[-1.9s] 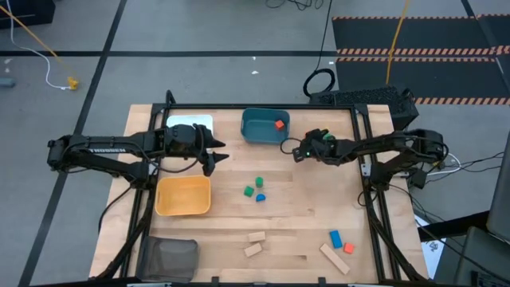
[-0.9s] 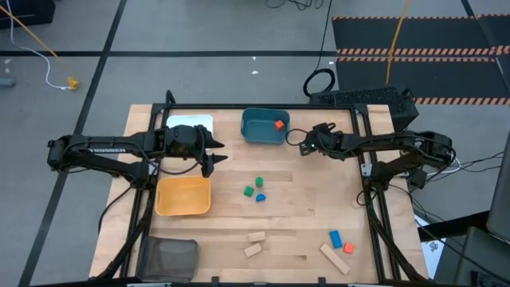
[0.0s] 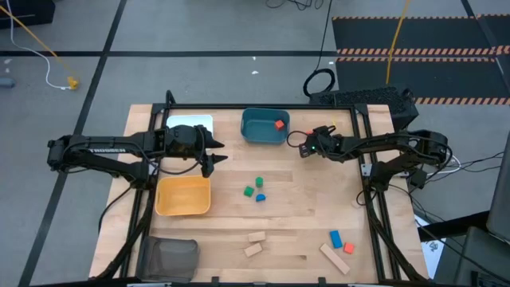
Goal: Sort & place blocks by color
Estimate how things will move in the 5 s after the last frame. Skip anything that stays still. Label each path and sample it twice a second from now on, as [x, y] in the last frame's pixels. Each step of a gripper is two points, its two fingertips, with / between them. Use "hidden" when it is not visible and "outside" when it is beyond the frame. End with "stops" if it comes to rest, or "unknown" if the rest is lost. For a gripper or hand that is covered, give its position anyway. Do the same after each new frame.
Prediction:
red arch block: [311, 135] [311, 135] [307, 122] [286, 113] [278, 121] [273, 127] stops
robot's left gripper: [224, 146]/[227, 157] [224, 146]/[227, 157] [223, 147]/[226, 158] [224, 146]/[227, 157] [224, 146]/[227, 156] [223, 147]/[227, 158] [238, 173]/[239, 185] [246, 175]/[248, 187] [254, 178]/[256, 190] [253, 169]/[257, 180] [255, 170]/[258, 181]
robot's right gripper: [308, 141]/[316, 139] [310, 141]/[314, 140] [306, 126]/[311, 125] [289, 118]/[293, 116] [279, 127]/[283, 124] [278, 126]/[284, 122] [278, 142]/[282, 137] [286, 164]/[290, 159] [286, 165]/[291, 160] [287, 166]/[292, 160] [293, 168]/[298, 163]

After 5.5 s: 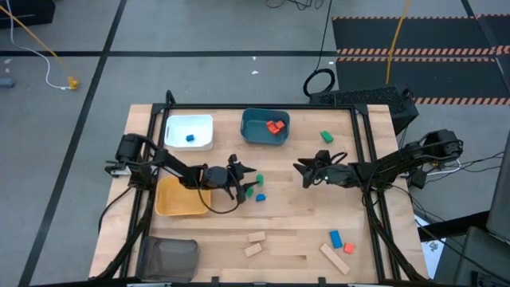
green cylinder block: [260, 179] [260, 179] [260, 179] [260, 179] [259, 178] [260, 178] [255, 177] [234, 181] [205, 188] [191, 190] [198, 196]
robot's left gripper: [256, 171]/[259, 182] [259, 172]/[261, 183] [258, 170]/[261, 181] [259, 172]/[262, 183] [258, 171]/[262, 181] [260, 175]/[262, 181] [260, 172]/[261, 179] [238, 177]/[238, 184] [206, 186]/[207, 192] [189, 187]/[192, 192] [190, 185]/[195, 195]

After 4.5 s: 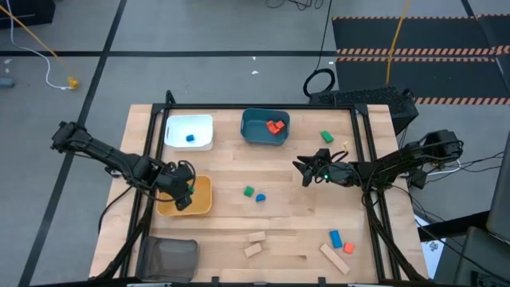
green cylinder block: [190, 190] [199, 196] [201, 205] stops
robot's left gripper: [189, 187]/[192, 192] [190, 184]/[195, 195] [210, 189]/[212, 199] [224, 191]/[225, 202] [226, 194]/[227, 205] [225, 199]/[224, 211] stops
robot's right gripper: [292, 161]/[297, 157] [292, 161]/[297, 157] [291, 161]/[294, 156] [285, 174]/[287, 167] [271, 195]/[273, 187] [258, 219]/[258, 210] [262, 237]/[261, 228] [261, 237]/[260, 225] [265, 239]/[262, 225] [262, 243]/[259, 230] [260, 237]/[259, 228]

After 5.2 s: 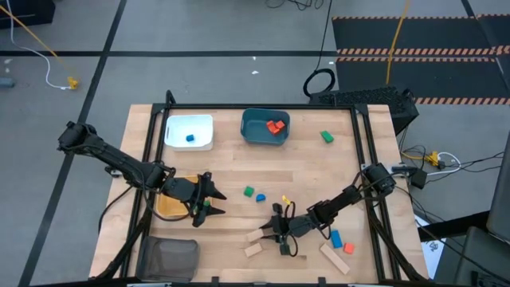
plain wooden block: [255, 235] [250, 233] [242, 197] [241, 186] [241, 182] [241, 181] [241, 172] [236, 138] [227, 133] [216, 160] [203, 210]
robot's left gripper: [226, 199]/[225, 212] [227, 199]/[226, 212] [232, 186]/[231, 201] [236, 177]/[236, 192] [238, 173]/[238, 187] [238, 178]/[238, 186] [238, 171]/[238, 179] [232, 129]/[234, 135] [230, 106]/[233, 112] [221, 186]/[219, 193] [189, 231]/[186, 239]
robot's right gripper: [260, 236]/[259, 230] [256, 233]/[255, 227] [248, 199]/[248, 192] [247, 187]/[248, 181] [246, 183]/[247, 176] [246, 184]/[247, 174] [262, 180]/[264, 167] [288, 136]/[294, 125] [305, 112]/[314, 105] [292, 135]/[299, 129] [287, 172]/[291, 166]

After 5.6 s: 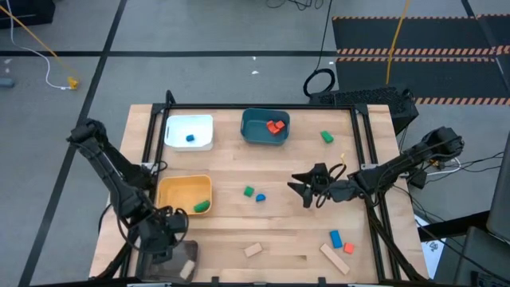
robot's left gripper: [177, 243]/[177, 244] [196, 233]/[196, 236] [227, 201]/[226, 208] [231, 193]/[229, 204] [236, 178]/[236, 189] [235, 183]/[234, 194] [235, 181]/[235, 192] stops
robot's right gripper: [288, 182]/[291, 175] [288, 182]/[291, 176] [285, 188]/[288, 181] [273, 198]/[276, 189] [273, 200]/[274, 189] [270, 197]/[271, 186] [268, 197]/[268, 184] [263, 200]/[262, 188] [262, 202]/[261, 190] stops

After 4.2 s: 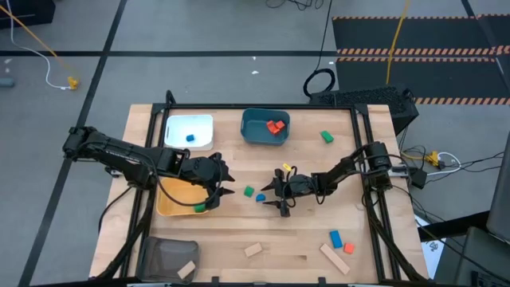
blue semicircle block: [261, 198] [261, 198] [261, 198] [260, 198] [260, 198] [260, 194] [262, 182] [263, 170] [264, 165] stops
robot's left gripper: [234, 181]/[234, 191] [235, 178]/[235, 189] [235, 178]/[235, 189] [235, 178]/[235, 188] [235, 178]/[235, 188] [238, 178]/[239, 188] [259, 177]/[260, 187] [260, 165]/[263, 174] [260, 160]/[263, 169] [263, 161]/[265, 170] [265, 162]/[267, 168]
robot's right gripper: [262, 202]/[260, 190] [260, 201]/[259, 189] [259, 201]/[258, 189] [260, 200]/[259, 191] [260, 199]/[259, 196] [258, 193]/[258, 190] [263, 172]/[263, 169] stops

